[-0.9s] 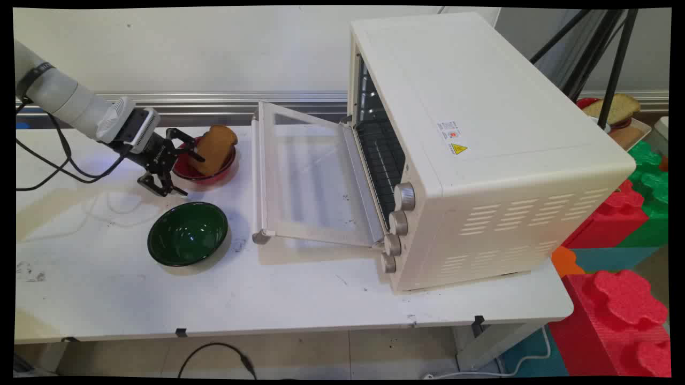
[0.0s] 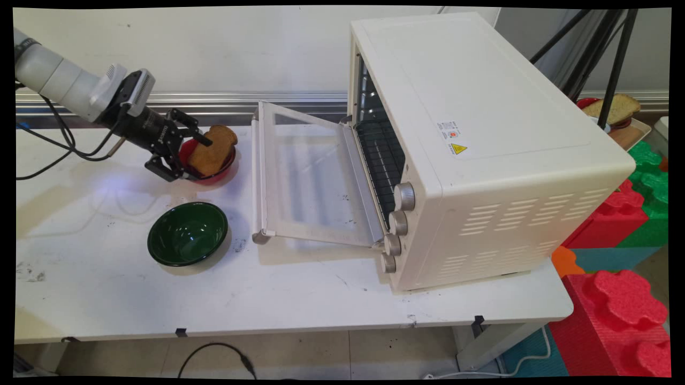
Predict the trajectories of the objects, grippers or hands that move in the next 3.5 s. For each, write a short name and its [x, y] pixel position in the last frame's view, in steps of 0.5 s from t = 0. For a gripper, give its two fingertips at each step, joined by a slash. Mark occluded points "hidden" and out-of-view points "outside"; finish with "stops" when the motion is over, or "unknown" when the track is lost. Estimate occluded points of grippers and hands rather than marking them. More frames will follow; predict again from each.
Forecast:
oven door with glass window: [310, 178] [310, 178] [310, 177] [311, 177] [311, 177] [316, 171] [324, 159] [333, 147]
robot gripper: [210, 143]/[195, 179] [228, 154]/[217, 188] [245, 163]/[237, 195] [248, 168]/[243, 189] [252, 172]/[249, 183] [260, 163]/[258, 168] [275, 138]/[273, 144] [289, 114]/[287, 119]

